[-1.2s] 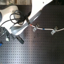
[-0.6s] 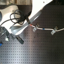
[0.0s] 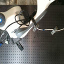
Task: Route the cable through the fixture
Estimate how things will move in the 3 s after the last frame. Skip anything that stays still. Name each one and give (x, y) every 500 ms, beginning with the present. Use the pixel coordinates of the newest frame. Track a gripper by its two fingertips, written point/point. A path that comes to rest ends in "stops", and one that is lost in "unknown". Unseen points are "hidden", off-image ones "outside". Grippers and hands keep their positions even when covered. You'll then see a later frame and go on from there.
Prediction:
robot's right gripper: (17, 29)/(17, 28) (17, 29)/(17, 28) (17, 29)/(17, 28) (17, 28)/(17, 28) (16, 28)/(16, 28) (16, 27)/(16, 27) (15, 27)/(15, 26)

